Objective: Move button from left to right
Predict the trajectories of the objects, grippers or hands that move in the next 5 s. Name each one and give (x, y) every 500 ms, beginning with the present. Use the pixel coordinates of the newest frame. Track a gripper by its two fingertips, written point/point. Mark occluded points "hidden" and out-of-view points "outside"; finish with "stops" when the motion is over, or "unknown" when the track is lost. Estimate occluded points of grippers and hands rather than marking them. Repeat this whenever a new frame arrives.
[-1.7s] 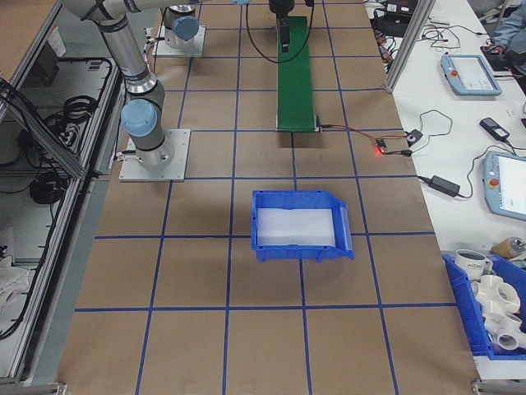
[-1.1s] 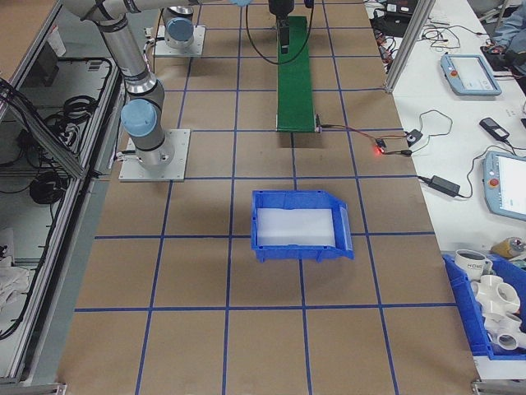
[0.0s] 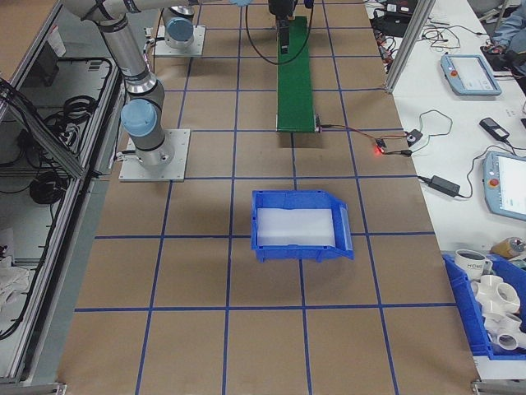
green push button: hidden hidden (292, 33) (292, 43) (293, 54) (293, 65) (293, 75) (294, 85) (294, 95) (299, 106) (303, 118)
black robot gripper: (284, 53)/(284, 48) (284, 53)/(284, 48) (285, 54)/(285, 48) (296, 60)/(295, 53) (303, 68)/(303, 61) (304, 81)/(304, 73) (303, 89)/(303, 82) (300, 95)/(300, 89) (298, 101)/(298, 95) (302, 112)/(302, 107) (308, 124)/(308, 119)

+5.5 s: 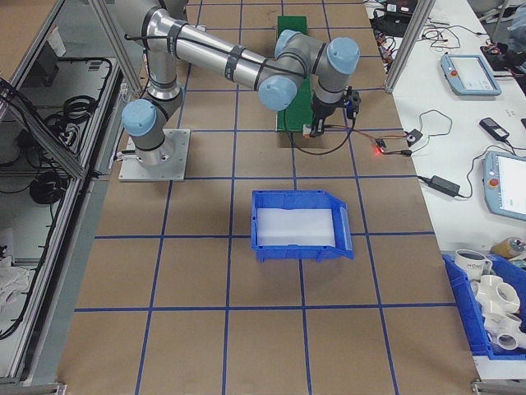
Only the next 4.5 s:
green push button: (308, 129) (304, 168) (300, 199) (297, 209) (294, 219) (292, 224) stops
black robot gripper: (313, 137)/(313, 131) (310, 177)/(310, 171) (307, 208)/(307, 202) (305, 219)/(304, 213) (302, 229)/(301, 223) (300, 234)/(299, 227) (299, 234)/(298, 226) (297, 171)/(297, 163) (293, 110)/(293, 104) (286, 66)/(286, 60)

